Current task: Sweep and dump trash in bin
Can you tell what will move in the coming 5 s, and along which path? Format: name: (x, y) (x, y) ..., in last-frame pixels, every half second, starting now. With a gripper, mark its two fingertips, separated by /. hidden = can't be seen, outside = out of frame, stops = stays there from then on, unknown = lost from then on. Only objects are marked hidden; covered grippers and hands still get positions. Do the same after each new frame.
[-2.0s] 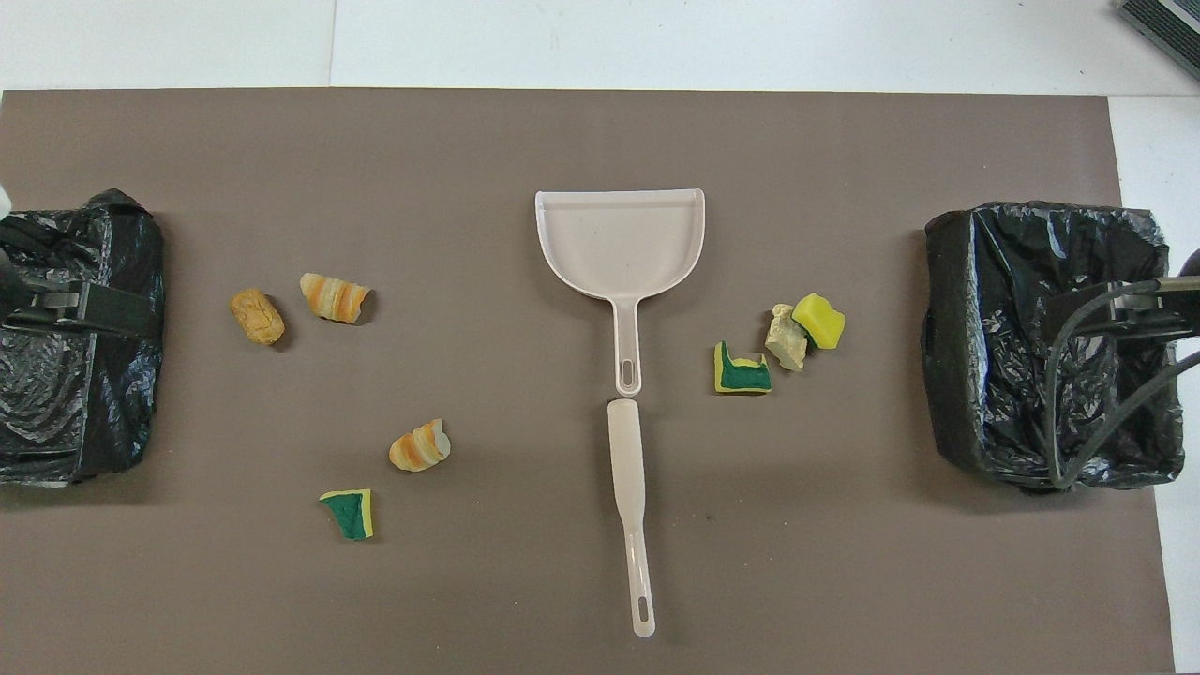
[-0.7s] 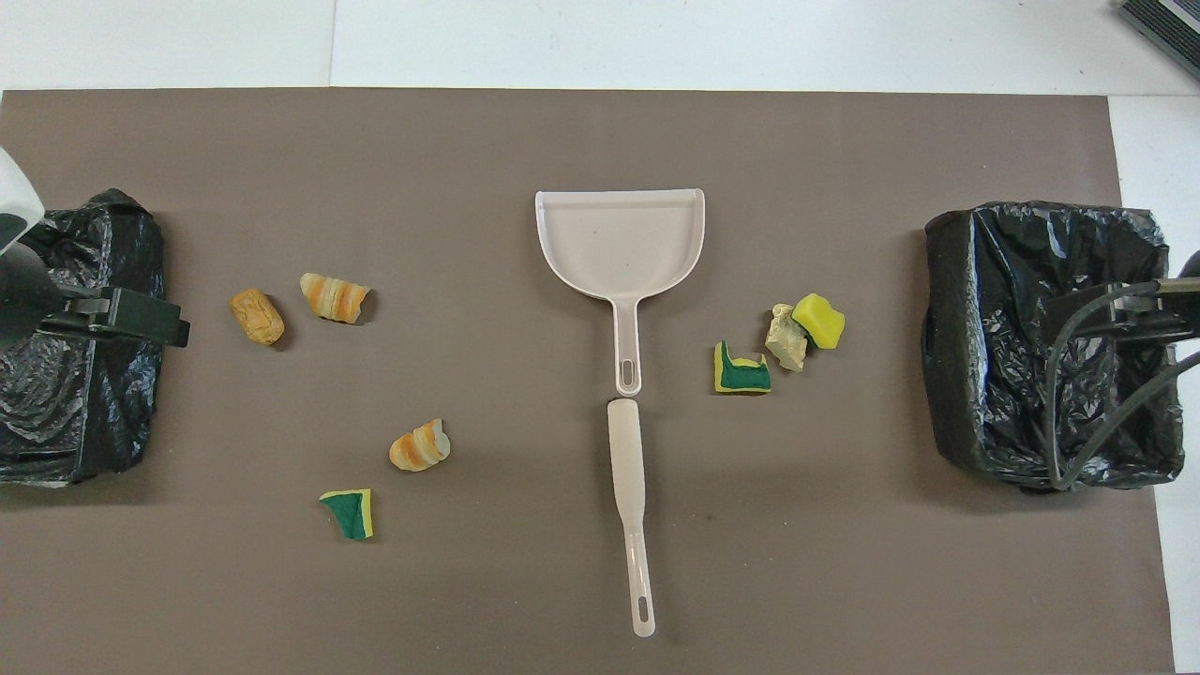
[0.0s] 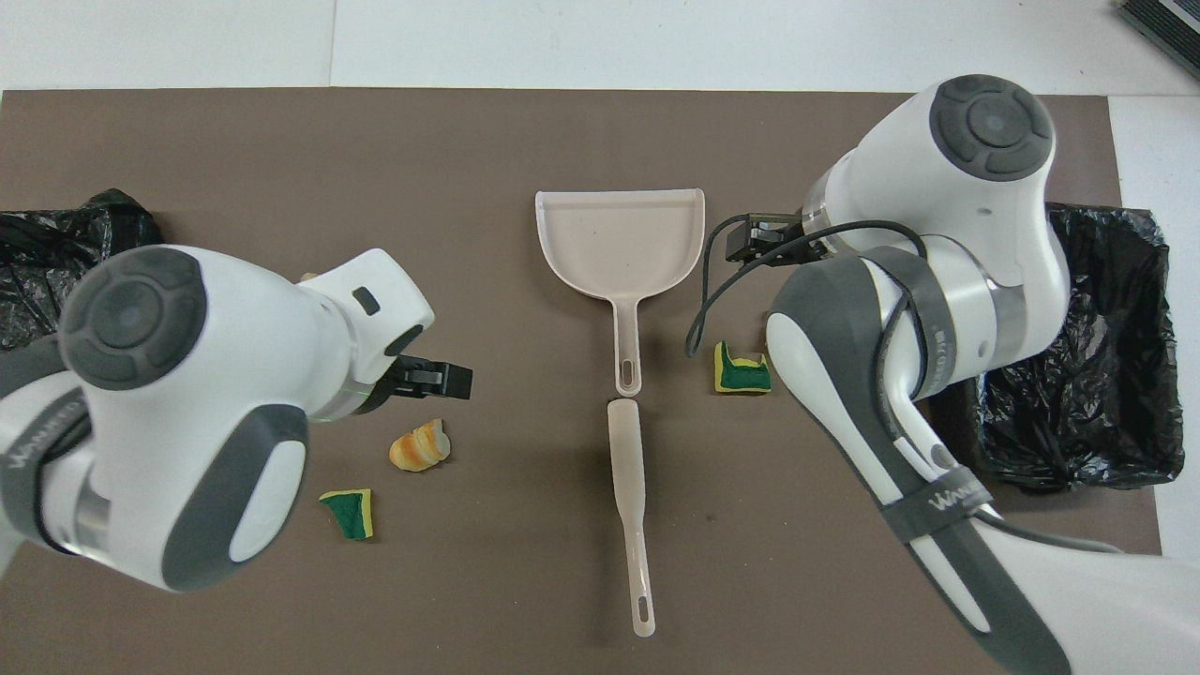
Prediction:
pale pink dustpan: (621, 255) (621, 255) (621, 255) (621, 255) (619, 254) (616, 247) (646, 216) (716, 218) (748, 263) (735, 303) (708, 319)
pale pink hand brush: (632, 510) (632, 510) (632, 510) (632, 510) (632, 510) (631, 510) (628, 510) (629, 511) (615, 495) (562, 455) (493, 420)
robot's left gripper: (444, 379)/(359, 370) (576, 465)/(503, 456) (645, 538)/(573, 527) (668, 559)/(599, 548) (667, 556)/(599, 544) (662, 552)/(605, 543) (648, 551)/(607, 544) (639, 548)/(615, 545) (629, 539)/(609, 537) (576, 489)/(554, 491) (457, 428)/(434, 433)
robot's right gripper: (828, 270)/(749, 262) (715, 299)/(646, 283) (670, 340)/(601, 339) (680, 349)/(616, 355) (667, 349)/(618, 354) (650, 349)/(627, 351) (694, 307)/(672, 316) (832, 267)/(817, 285) (881, 279)/(877, 302) (862, 297)/(861, 320) (801, 314)/(800, 338)

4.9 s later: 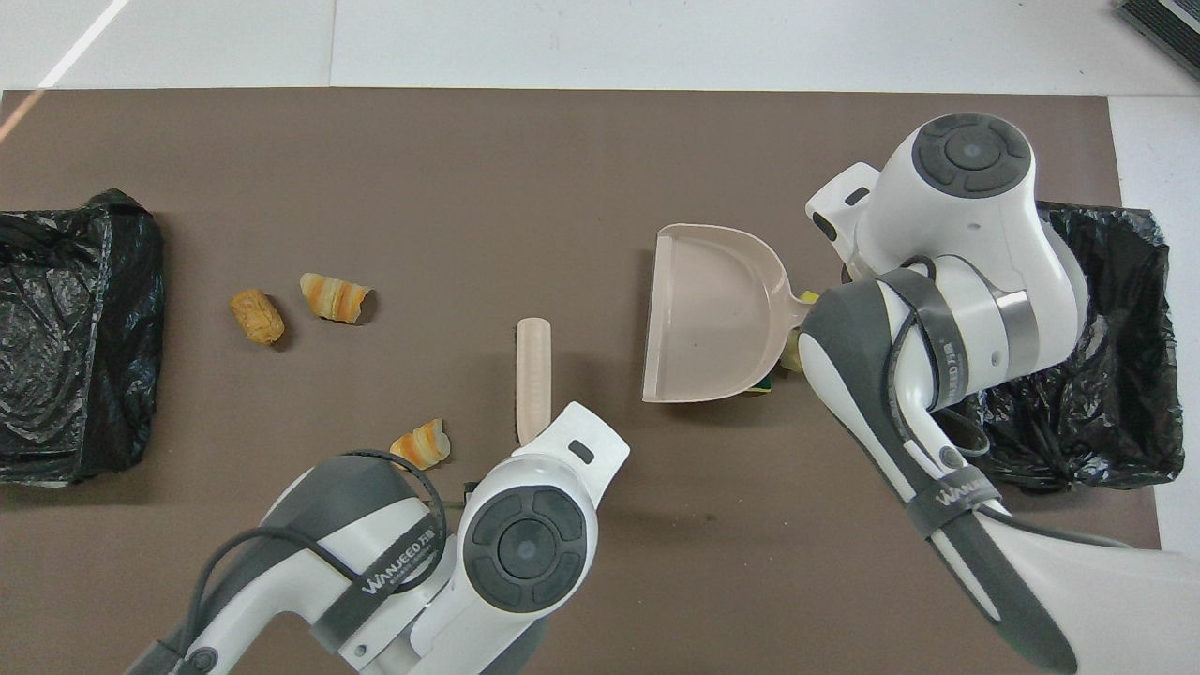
pale pink dustpan: (726, 315) (618, 343) (604, 348) (602, 349) (602, 349) (602, 349) (602, 349) (602, 349) (598, 361) (590, 387) (586, 394)
pale pink hand brush: (532, 435) (288, 339) (203, 341) (262, 341) (362, 355) (509, 399) (562, 422) (522, 463) (418, 521) (345, 580) (362, 560)
golden brown nugget: (257, 315) hidden (257, 315) (307, 317) (402, 333) (547, 367) (608, 381) (611, 383) (613, 388) (603, 413) (599, 419)
long striped croissant piece: (334, 296) (334, 296) (334, 296) (355, 293) (430, 289) (533, 287) (564, 318) (565, 321) (556, 334) (543, 362) (539, 370)
green and yellow sponge wedge: hidden (349, 512) (349, 512) (349, 512) (349, 512) hidden hidden hidden (349, 512) (349, 512) (365, 494)
robot's left gripper: (479, 441)/(457, 446) (318, 376)/(296, 383) (205, 373)/(182, 377) (265, 375)/(243, 378) (406, 396)/(386, 395) (521, 437)/(502, 433) (574, 462)/(553, 460) (525, 509)/(504, 517) (449, 549)/(431, 566) (382, 609)/(365, 627) (395, 586)/(380, 604)
robot's right gripper: (814, 310)/(813, 333) (736, 342)/(733, 365) (720, 355)/(715, 378) (720, 355)/(715, 378) (719, 357)/(714, 379) (718, 360)/(713, 383) (718, 361)/(713, 384) (718, 362)/(713, 384) (714, 347)/(714, 370) (703, 372)/(704, 396) (697, 379)/(698, 402)

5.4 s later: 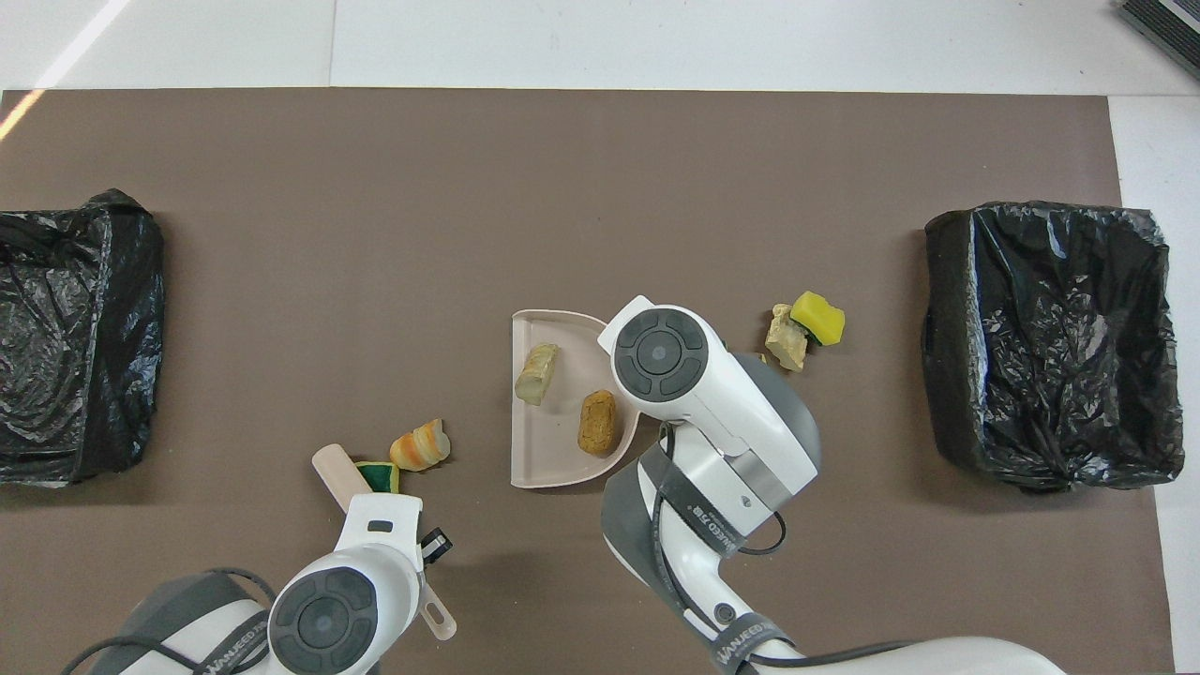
pale pink dustpan: (583, 398) (585, 398) (585, 398) (588, 391) (598, 379) (619, 375) (632, 375) (628, 379) (628, 381) (628, 381) (639, 366)
pale pink hand brush: (382, 538) (457, 470) (509, 453) (539, 450) (539, 447) (520, 443) (507, 441) (521, 446) (551, 445) (567, 421) (531, 432)
golden brown nugget: (596, 422) (599, 422) (600, 422) (614, 411) (624, 398) (648, 394) (664, 393) (660, 396) (660, 398) (660, 398) (668, 385)
long striped croissant piece: (536, 373) (539, 373) (540, 373) (583, 356) (603, 343) (626, 340) (641, 341) (637, 344) (637, 345) (637, 345) (647, 333)
short striped croissant piece: (420, 446) (485, 417) (539, 420) (578, 419) (587, 411) (607, 410) (621, 413) (618, 417) (619, 418) (620, 417) (624, 404)
green and yellow sponge wedge: (379, 480) (458, 410) (510, 393) (550, 387) (543, 376) (542, 370) (544, 369) (553, 375) (575, 379) (586, 367) (589, 349)
robot's left gripper: (419, 558)/(402, 573) (477, 492)/(460, 504) (565, 479)/(547, 486) (571, 479)/(552, 486) (551, 469)/(531, 478) (544, 463)/(524, 470) (519, 476)/(499, 478) (553, 485)/(533, 486) (557, 481)/(537, 483) (598, 442)/(578, 447) (556, 463)/(534, 470)
robot's right gripper: (697, 379)/(698, 402) (701, 378)/(702, 401) (701, 378)/(702, 401) (702, 378)/(703, 401) (742, 349)/(739, 372) (750, 352)/(749, 375) (753, 362)/(753, 386) stops

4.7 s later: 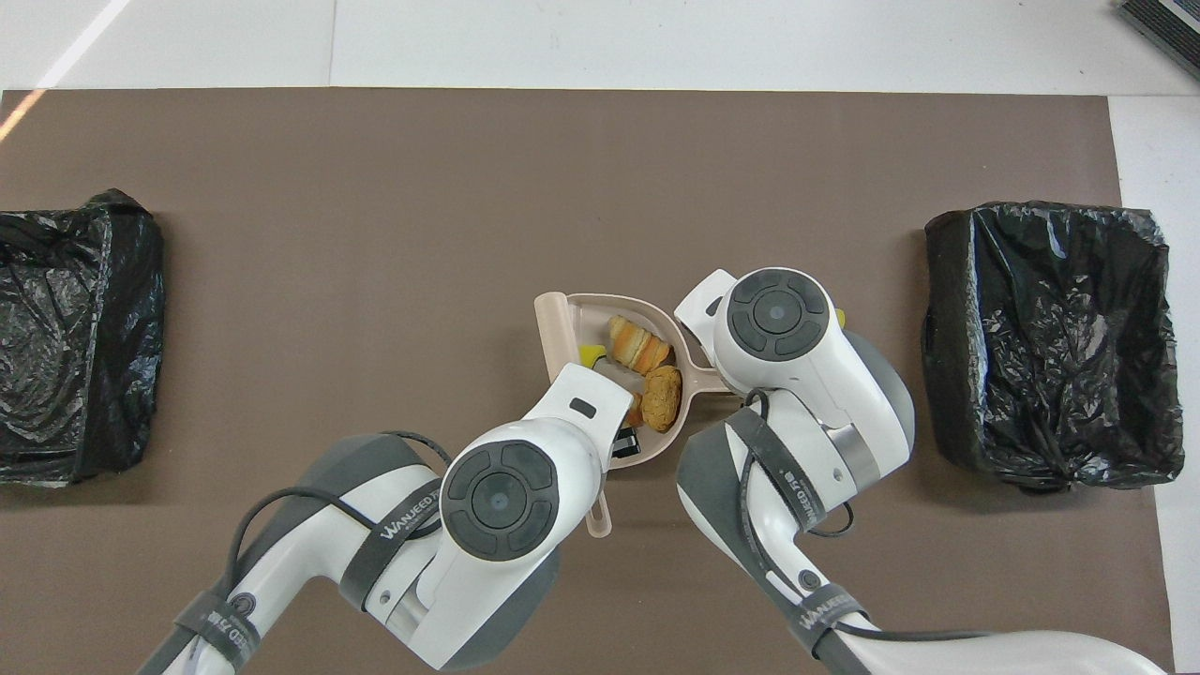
pale pink dustpan: (628, 381) (687, 342) (806, 281) (946, 253) (1084, 296) (1154, 332) (1161, 353) (1156, 339) (1178, 303) (1092, 233) (905, 190)
pale pink hand brush: (574, 411) (538, 453) (557, 504) (579, 544) (592, 552) stops
golden brown nugget: (660, 398) (715, 365) (834, 315) (974, 295) (1119, 337) (1189, 369) (1196, 380) (1110, 379) (1058, 379) stops
long striped croissant piece: (637, 345) (697, 310) (821, 252) (963, 228) (1102, 268) (1162, 295) (1156, 314) (1059, 321) (1005, 321) stops
short striped croissant piece: (621, 416) (668, 381) (778, 324) (911, 299) (1051, 342) (1124, 375) (1134, 398) (1075, 406) (1041, 407) stops
green and yellow sponge wedge: (591, 362) (636, 321) (754, 252) (893, 222) (1030, 269) (1095, 311) (1094, 349) (1063, 356) (1048, 351) stops
robot's left gripper: (591, 440)/(570, 447) (540, 480)/(518, 487) (559, 514)/(539, 519) (599, 579)/(578, 582) (605, 585)/(583, 590) (632, 558)/(563, 577) (616, 518)/(545, 542) (526, 423)/(451, 434) (428, 339)/(352, 341) (283, 296)/(201, 292) (200, 281)/(109, 279)
robot's right gripper: (750, 365)/(750, 388) (777, 346)/(775, 370) (912, 297)/(904, 323) (1097, 295)/(1087, 320) outside outside outside outside outside outside (996, 304)/(967, 320)

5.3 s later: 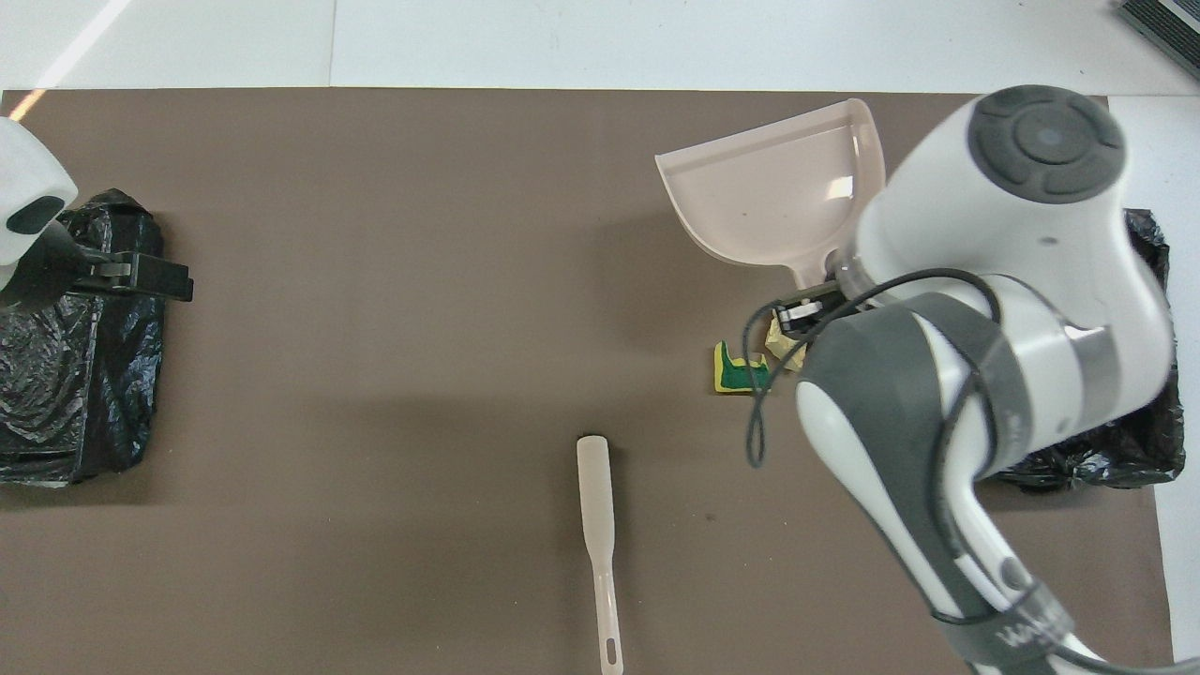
pale pink dustpan: (784, 197) (660, 218) (571, 247) stops
pale pink hand brush: (600, 549) (600, 549) (600, 549) (600, 549) (600, 549) (600, 549) (600, 549) (600, 549) (629, 542) (680, 528) (820, 467)
robot's left gripper: (182, 287)/(88, 285) (152, 327)/(50, 323) (162, 341)/(60, 335) (147, 340)/(44, 336) (150, 344)/(45, 339) (145, 345)/(40, 340) (148, 349)/(43, 344) (153, 348)/(48, 342) (240, 330)/(141, 314) (398, 297)/(315, 274) (549, 272)/(475, 268)
robot's right gripper: (837, 322)/(808, 329) (635, 332)/(611, 334) (595, 338)/(572, 339) (618, 341)/(564, 342) (719, 389)/(635, 398) (683, 556)/(604, 573) (639, 593)/(566, 604) (637, 609)/(580, 619) (621, 617)/(601, 620) (711, 603)/(689, 606) (860, 545)/(836, 549)

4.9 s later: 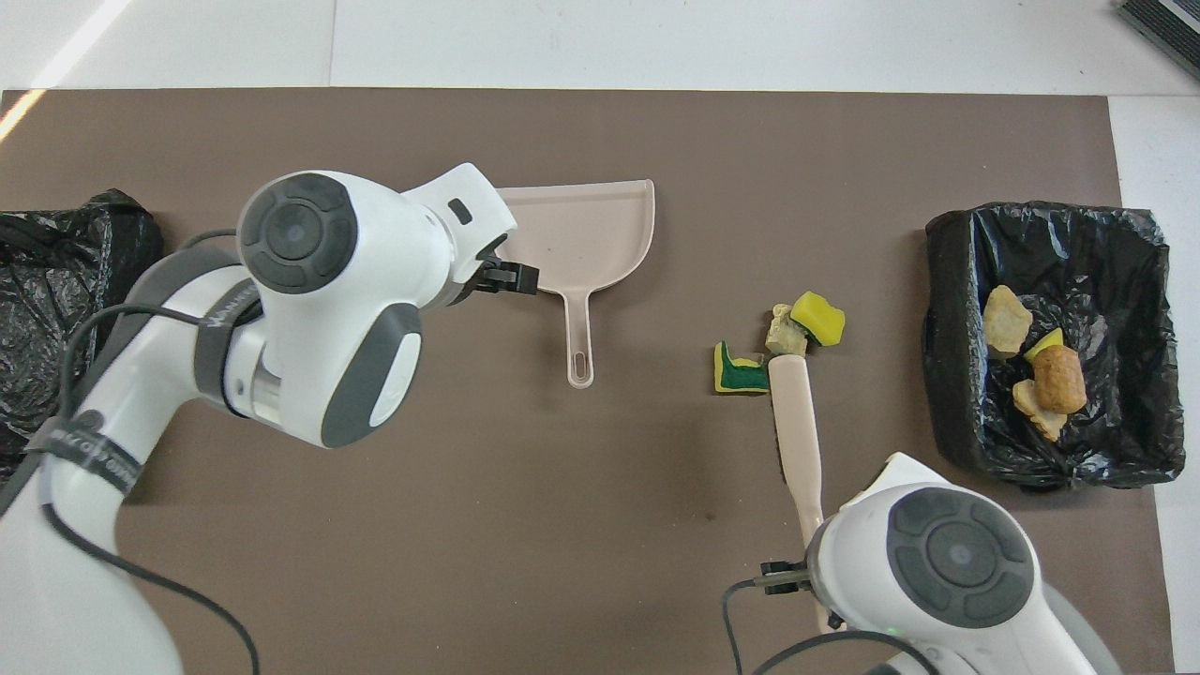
pale pink dustpan: (572, 248) (572, 248) (572, 248) (572, 246) (526, 228) (477, 238) (468, 268) (479, 342) (509, 381) (538, 371) (549, 358)
pale pink hand brush: (806, 487) (891, 362) (838, 375) (766, 397) (806, 381) (819, 410) (815, 424) (784, 441) (737, 449) (702, 450) (643, 448)
green sponge piece with yellow edge: (741, 373) (741, 373) (728, 379) (666, 415) (664, 416) (664, 416) (664, 416) (664, 416) (660, 417) (648, 418) (613, 412)
beige crumpled scrap: (786, 337) (786, 337) (766, 345) (689, 361) (684, 362) (684, 362) (684, 362) (677, 360) (655, 354) (628, 346) (615, 313)
yellow sponge piece: (819, 319) (819, 319) (792, 332) (717, 352) (723, 356) (724, 356) (724, 356) (714, 353) (685, 345) (658, 340) (671, 313)
robot's left gripper: (527, 275)/(452, 267) (601, 283)/(531, 290) (609, 325)/(541, 326) (588, 328)/(565, 330) (540, 313)/(516, 314) (466, 321)/(440, 318) (406, 367)/(383, 353) (364, 404)/(355, 381) (419, 408)/(415, 384) (452, 395)/(446, 373) (455, 389)/(449, 367)
robot's right gripper: (838, 564)/(814, 567) (932, 426)/(910, 432) (865, 433)/(845, 438) (788, 459)/(769, 464) (835, 448)/(814, 453) (854, 482)/(834, 488) (837, 496)/(817, 501) (825, 505)/(805, 510) (759, 515)/(740, 521) (684, 522)/(665, 526) (626, 515)/(605, 517)

